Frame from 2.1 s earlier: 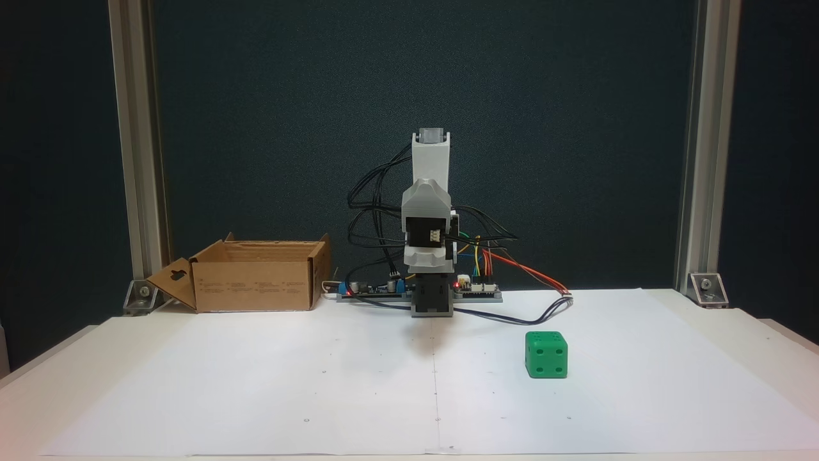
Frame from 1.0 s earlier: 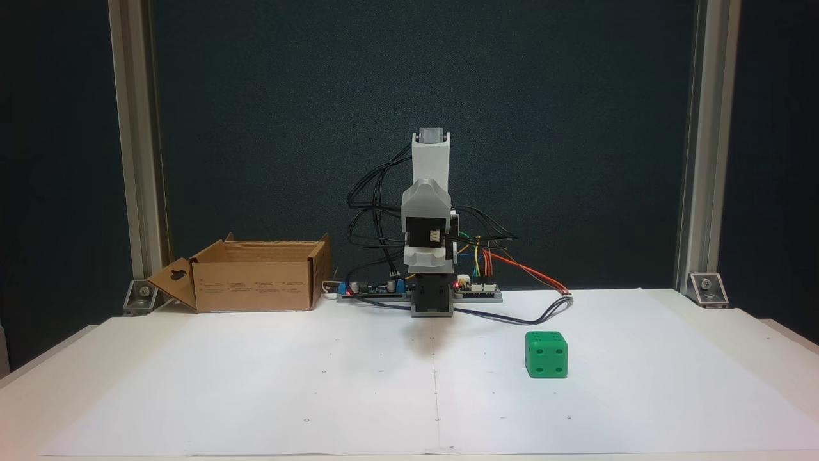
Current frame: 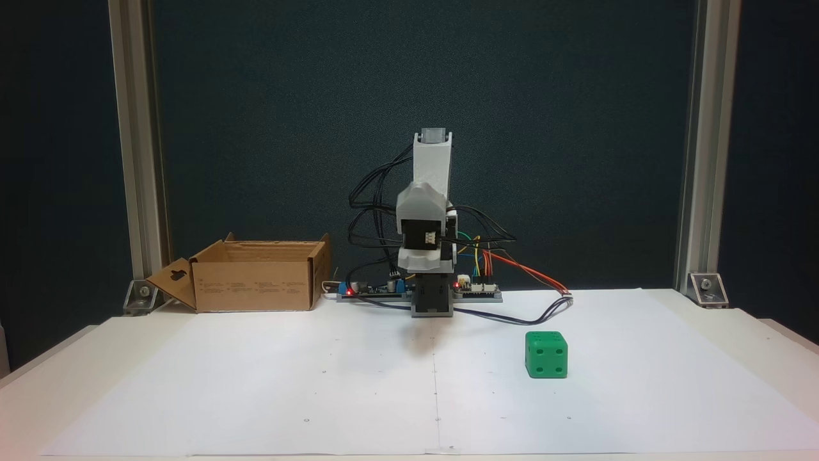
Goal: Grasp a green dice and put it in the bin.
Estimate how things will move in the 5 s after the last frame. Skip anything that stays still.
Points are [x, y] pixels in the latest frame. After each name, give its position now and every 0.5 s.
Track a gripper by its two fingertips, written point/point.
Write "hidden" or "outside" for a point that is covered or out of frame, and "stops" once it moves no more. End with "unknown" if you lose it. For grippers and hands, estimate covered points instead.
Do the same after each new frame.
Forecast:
gripper: [424, 196]/[424, 252] [419, 254]/[420, 300] [423, 290]/[426, 312] [440, 250]/[440, 262] [456, 200]/[456, 218] [497, 209]/[490, 222] [530, 230]/[519, 235] [549, 250]/[544, 249] [558, 275]/[552, 270] [561, 293]/[554, 284] [562, 311]/[555, 298]

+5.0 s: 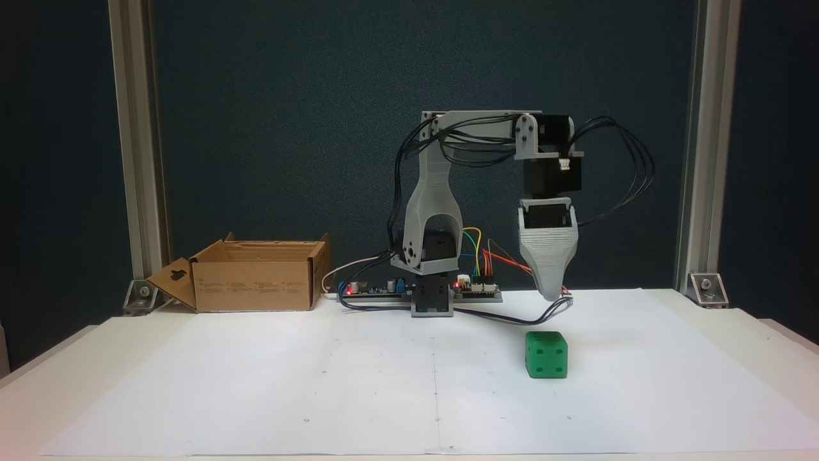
green dice: [546, 355] [546, 355] [546, 355] [546, 355] [546, 355] [546, 355] [546, 355] [546, 355] [544, 352] [521, 309] [498, 266]
gripper: [562, 311]/[555, 298] [561, 319]/[555, 305] [568, 331]/[559, 316] [558, 344]/[551, 326] [558, 367]/[552, 344] [556, 380]/[550, 355] [552, 385]/[547, 359] [550, 385]/[545, 362] [549, 379]/[546, 365] [547, 377]/[545, 364] [529, 301]/[531, 298]

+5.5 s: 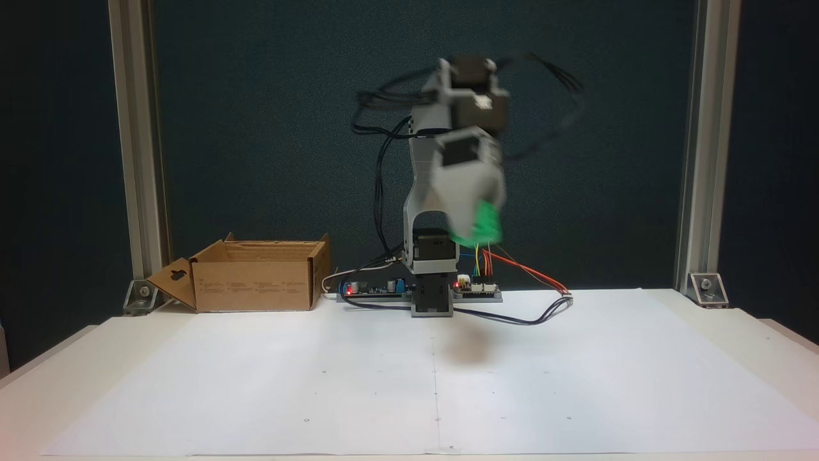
green dice: [475, 223] [390, 215] [306, 208] [288, 218] hidden hidden hidden hidden hidden hidden hidden
gripper: [477, 244]/[489, 247] [312, 235]/[337, 239] [268, 218]/[290, 222] [262, 250]/[281, 252] [242, 251]/[275, 256] [247, 230]/[286, 234] [265, 198]/[310, 207] [379, 195]/[403, 208] [432, 178]/[441, 216] [416, 169]/[429, 221] [403, 195]/[417, 250]

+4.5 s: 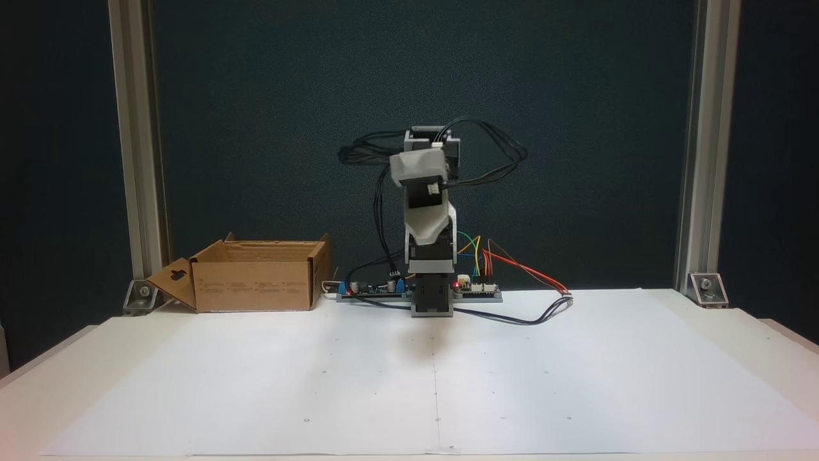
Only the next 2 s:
gripper: [416, 169]/[429, 221] [403, 195]/[417, 250] [407, 206]/[419, 261] [410, 182]/[420, 238] [414, 182]/[425, 237]

